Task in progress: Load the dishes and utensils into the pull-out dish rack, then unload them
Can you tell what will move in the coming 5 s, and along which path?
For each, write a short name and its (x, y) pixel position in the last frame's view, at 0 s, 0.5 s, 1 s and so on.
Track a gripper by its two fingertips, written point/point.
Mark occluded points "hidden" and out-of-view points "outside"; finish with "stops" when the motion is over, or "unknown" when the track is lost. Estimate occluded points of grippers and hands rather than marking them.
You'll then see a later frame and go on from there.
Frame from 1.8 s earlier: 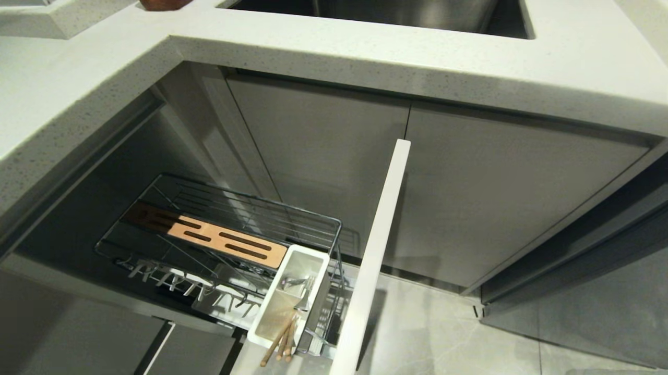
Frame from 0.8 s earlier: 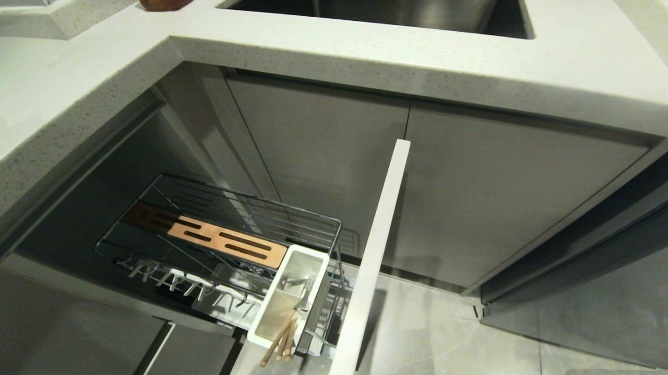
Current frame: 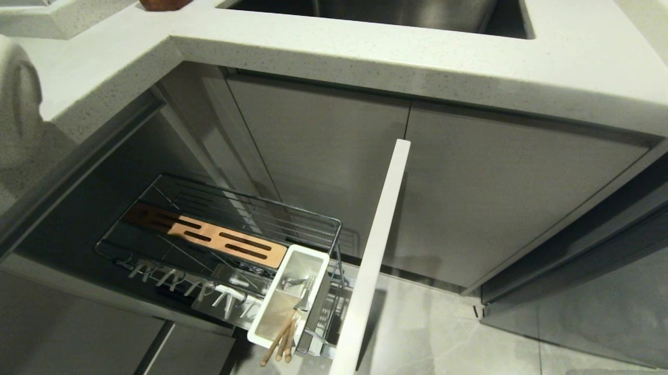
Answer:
white bowl: (4, 102) (47, 126) (88, 161) (136, 193) (187, 201) (235, 208) (251, 201) (248, 193) (255, 195) (260, 197) (265, 200)
black robot gripper: outside (49, 53)/(34, 73) (104, 100)/(91, 117) (161, 151)/(150, 165) (209, 165)/(199, 177) (255, 178)/(246, 188) (266, 174)/(259, 183) (260, 165)/(254, 174) (264, 166)/(259, 175) (267, 168)/(262, 177) (270, 170)/(265, 180)

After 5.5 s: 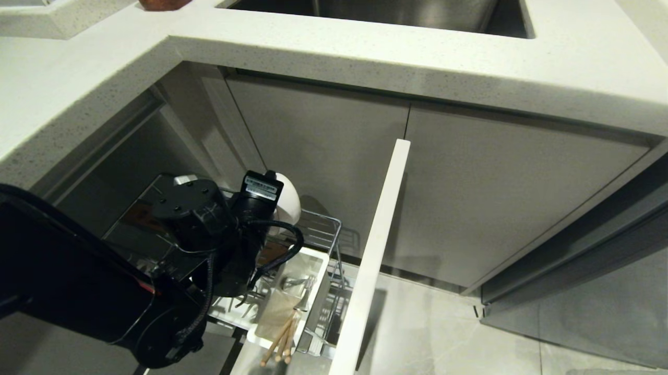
black robot gripper: (272, 172)/(268, 182) (273, 174)/(269, 185) (273, 172)/(268, 183) (272, 169)/(268, 180) (271, 173)/(267, 184) (273, 179)/(269, 189) (273, 181)/(268, 191) (271, 168)/(254, 207) (269, 164)/(244, 213) (253, 163)/(224, 217) (247, 160)/(212, 217)

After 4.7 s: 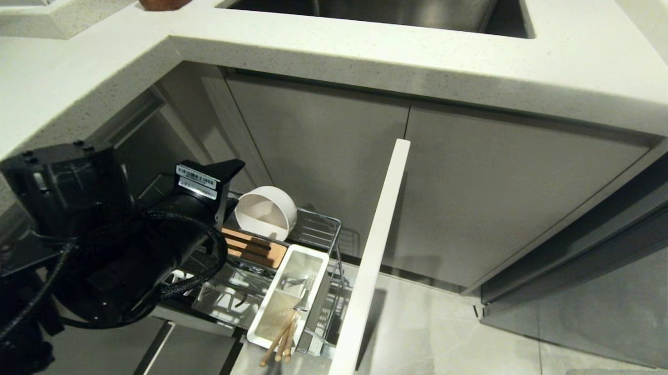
black robot gripper: (244, 162)/(213, 219) (245, 155)/(207, 213) (173, 114)/(135, 178) (37, 68)/(0, 135) outside outside outside outside outside outside outside

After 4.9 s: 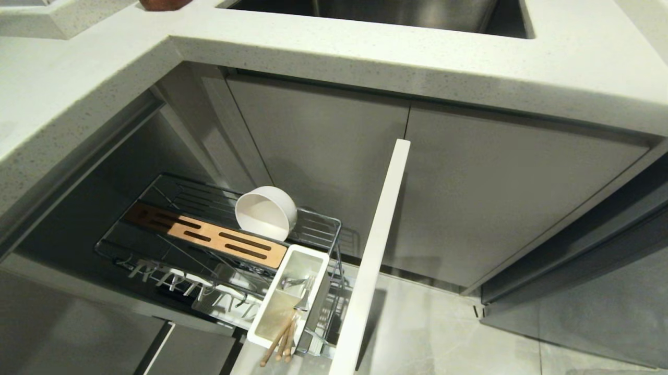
wooden chopstick: hidden hidden hidden hidden hidden (54, 248) (86, 268) (125, 292) (160, 317) (189, 338) (219, 340)
black robot gripper: outside outside outside outside outside outside outside outside (142, 350)/(133, 359) (182, 364)/(174, 373) (213, 363)/(205, 370)

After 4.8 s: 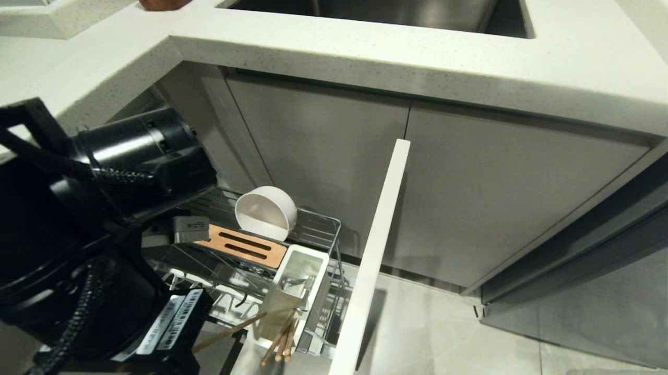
wooden chopstick: (208, 343) (235, 336) (259, 326) (271, 318) (278, 315) (274, 329) (273, 336) stops
black robot gripper: (199, 367)/(192, 374) (234, 357)/(223, 363) (261, 346)/(249, 351) (272, 339)/(260, 343) (278, 333)/(266, 337) (284, 328)/(257, 336) (293, 309)/(238, 330) (191, 230)/(149, 259) (88, 151)/(59, 188) (20, 98)/(0, 141) outside

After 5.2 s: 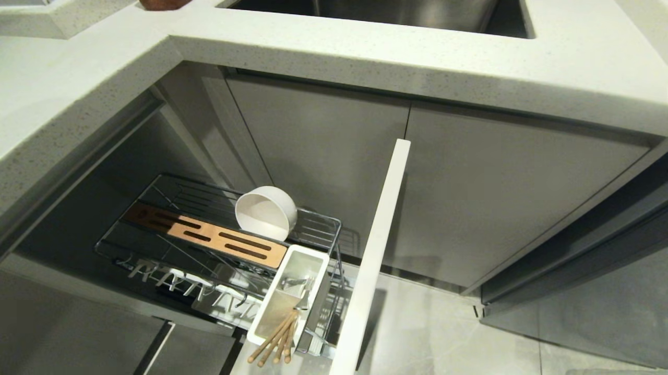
wooden chopstick: hidden hidden hidden hidden hidden hidden hidden hidden (83, 226) (106, 292) (146, 323)
black robot gripper: outside outside outside outside outside outside outside outside outside (31, 374)/(21, 374) (115, 362)/(105, 371)

